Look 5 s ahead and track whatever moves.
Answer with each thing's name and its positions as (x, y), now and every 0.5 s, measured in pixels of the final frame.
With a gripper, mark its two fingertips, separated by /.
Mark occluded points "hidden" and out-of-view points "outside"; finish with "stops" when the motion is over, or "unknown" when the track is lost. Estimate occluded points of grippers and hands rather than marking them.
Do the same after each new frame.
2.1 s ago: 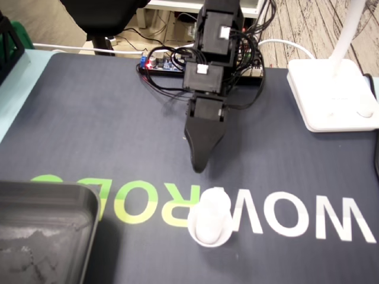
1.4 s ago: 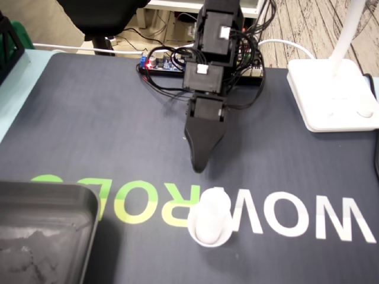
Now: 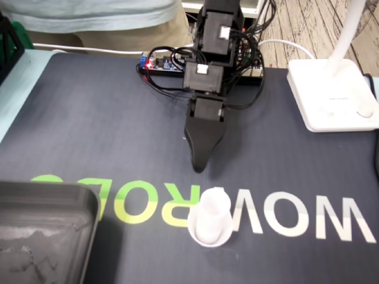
black robot gripper: (198, 169)/(199, 172) (198, 169)/(199, 172) (198, 169)/(199, 172) (198, 169)/(199, 172) (198, 169)/(199, 172) (199, 170)/(200, 172) (200, 171)/(203, 173) (195, 173)/(213, 171) (191, 175)/(236, 173) (189, 180)/(255, 179) (189, 178)/(244, 178)

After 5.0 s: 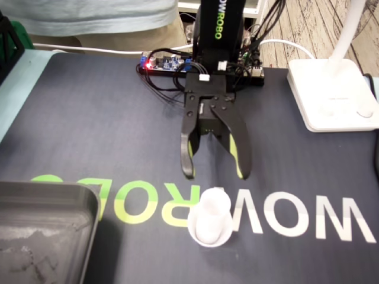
white plastic tube: (212, 216) (212, 216) (212, 216) (212, 216) (212, 216) (212, 215) (211, 213) (205, 208) (184, 193) (117, 192) hidden
black robot gripper: (189, 178)/(244, 178) (181, 182)/(232, 184) (185, 204)/(238, 206) (189, 227)/(244, 228) (193, 241)/(243, 243) (196, 241)/(235, 244) (197, 239)/(227, 242) (192, 235)/(219, 238) (162, 220)/(192, 223) (76, 226)/(98, 228) outside

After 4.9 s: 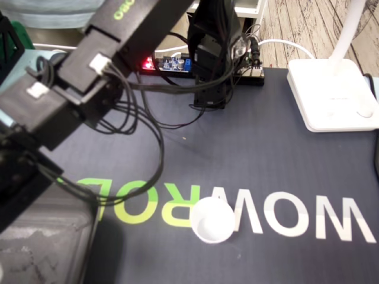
white plastic tube: hidden hidden hidden hidden hidden (217, 205) (219, 210) (222, 216) (220, 218) (215, 215) (215, 215)
black robot gripper: outside outside outside outside outside (204, 244)/(240, 247) (205, 248)/(239, 251) (208, 253)/(237, 255) (205, 256)/(244, 258) (195, 212)/(246, 209) (185, 174)/(213, 167)

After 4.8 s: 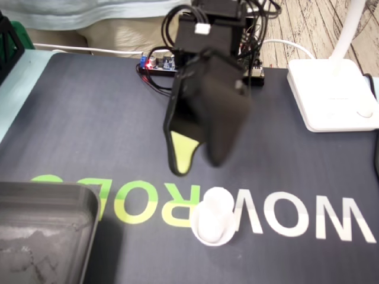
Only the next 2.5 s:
black robot gripper: (180, 175)/(216, 165) (192, 172)/(208, 169) (201, 170)/(203, 172) stops

